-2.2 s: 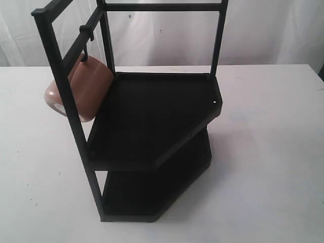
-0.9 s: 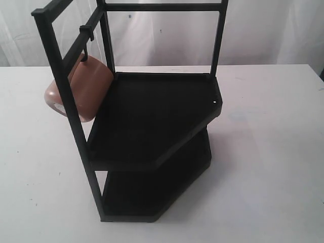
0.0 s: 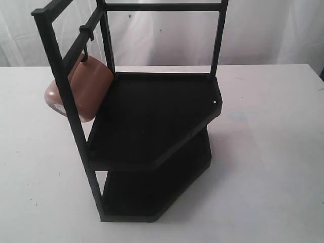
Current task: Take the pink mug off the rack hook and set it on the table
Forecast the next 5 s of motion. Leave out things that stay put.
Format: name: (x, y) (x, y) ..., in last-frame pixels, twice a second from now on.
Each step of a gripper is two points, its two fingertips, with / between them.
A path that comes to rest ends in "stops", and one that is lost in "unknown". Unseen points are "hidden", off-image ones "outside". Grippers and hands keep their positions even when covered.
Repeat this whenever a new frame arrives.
pink mug: (79, 88) (81, 88) (82, 88) (83, 88) (85, 85) (87, 83) (89, 82) (90, 82) (87, 76) (75, 70) (60, 64)
robot's left gripper: outside (12, 68)/(46, 77) (54, 67)/(84, 81) (64, 67)/(94, 81) (64, 61)/(94, 76) (72, 61)/(82, 66) (72, 61)/(82, 65) (73, 61)/(83, 65) (66, 52)/(77, 57) (63, 47)/(73, 53) (37, 41)/(49, 44)

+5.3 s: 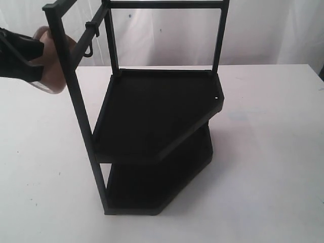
pink mug: (52, 60) (22, 100) (25, 115) (20, 122) (16, 129) (14, 135) (16, 138) (19, 140) stops
robot's left gripper: (30, 41)/(41, 44) (1, 89)/(13, 90) (11, 106)/(23, 106) (37, 102)/(47, 103) (36, 116)/(46, 116) (31, 135)/(38, 135) (41, 137)/(48, 137) (38, 145)/(59, 144) (35, 150)/(56, 149) (28, 149)/(54, 147) (12, 144)/(40, 139)

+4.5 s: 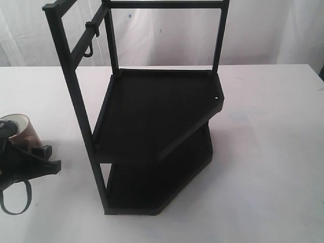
robot's left gripper: (28, 149)/(54, 147) (12, 144)/(40, 139) outside outside outside outside outside outside stops

